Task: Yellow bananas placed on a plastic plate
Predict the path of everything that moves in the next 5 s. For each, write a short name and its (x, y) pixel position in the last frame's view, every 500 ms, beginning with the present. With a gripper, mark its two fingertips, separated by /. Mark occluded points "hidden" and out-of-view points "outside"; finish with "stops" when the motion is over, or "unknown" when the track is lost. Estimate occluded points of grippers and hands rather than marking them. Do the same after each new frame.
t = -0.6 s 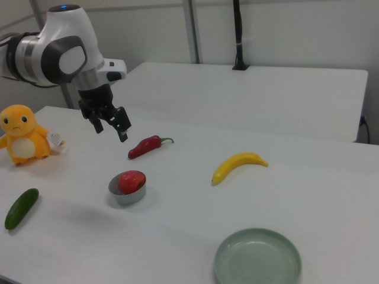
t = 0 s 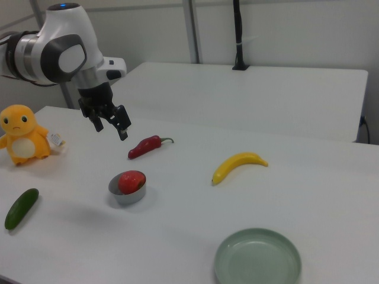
gripper: (124, 138)/(102, 130) (125, 136)/(103, 128) (122, 133)/(100, 125) (162, 138)/(141, 128) (211, 151)/(192, 139) (229, 154)/(212, 141) (238, 165)/(222, 152) (235, 170)/(220, 158) (233, 170)/(228, 166) (233, 168)/(228, 164) (234, 147)/(229, 144)

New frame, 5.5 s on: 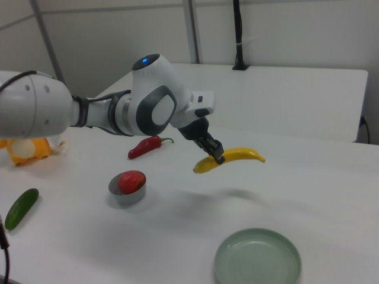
yellow banana: (228, 157) (235, 180) (242, 203) (249, 226) (252, 244) (253, 250) stops
gripper: (222, 161)/(217, 158) (225, 184)/(219, 180) (234, 208)/(228, 203) (241, 230)/(234, 226) (245, 238)/(227, 225) (247, 219)/(224, 204) (199, 153)/(179, 139) (156, 133)/(134, 123) (150, 136)/(128, 126) (140, 141)/(118, 133) (137, 144)/(115, 136)

